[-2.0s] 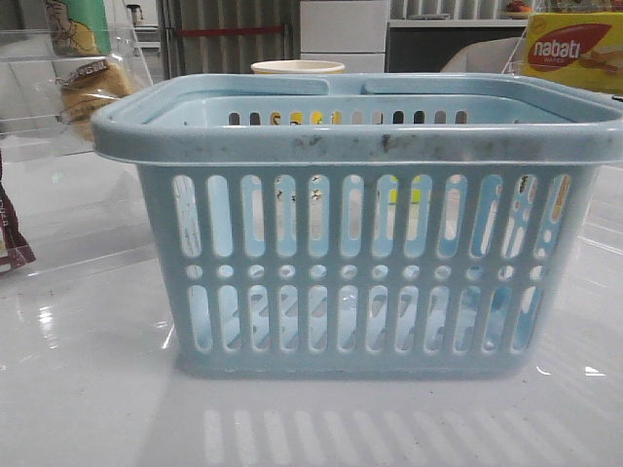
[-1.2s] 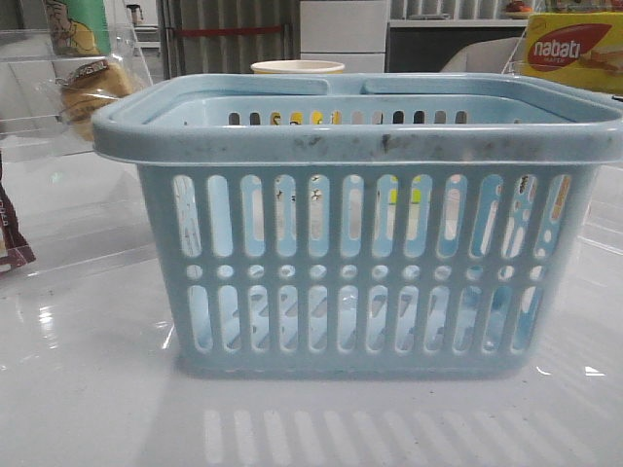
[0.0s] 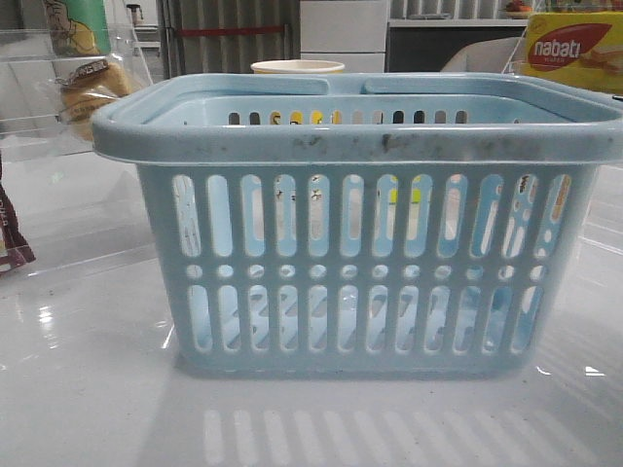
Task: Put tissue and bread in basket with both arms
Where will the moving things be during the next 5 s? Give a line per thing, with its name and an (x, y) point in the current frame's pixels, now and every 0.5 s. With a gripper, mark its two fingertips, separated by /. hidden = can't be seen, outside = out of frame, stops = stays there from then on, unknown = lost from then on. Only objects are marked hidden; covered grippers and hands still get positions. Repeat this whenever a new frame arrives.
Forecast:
black tissue pack: hidden hidden hidden hidden hidden hidden hidden hidden hidden (424, 204) (455, 302)

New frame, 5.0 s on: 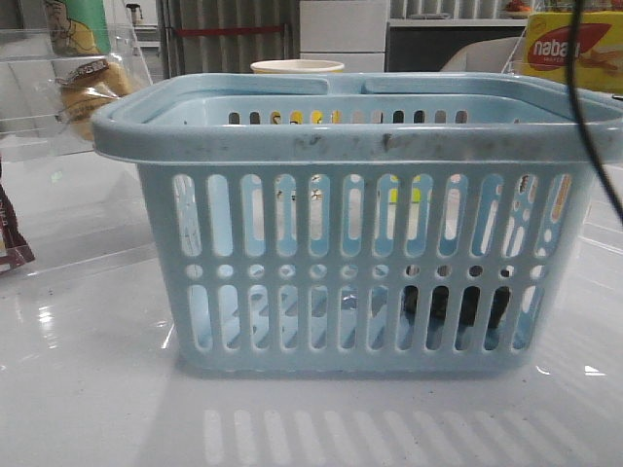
bread in clear wrapper: (95, 97) (95, 97) (95, 97) (95, 97) (95, 97) (96, 96) (96, 81) (150, 48) (217, 12) (271, 153) (274, 251)
black tissue pack: (456, 300) (450, 321) stops
left gripper: outside outside outside (89, 79)/(13, 86) (100, 93)/(28, 102) (89, 99)/(50, 106) (73, 88)/(51, 93) outside outside (260, 78)/(236, 75) (243, 8)/(201, 10)

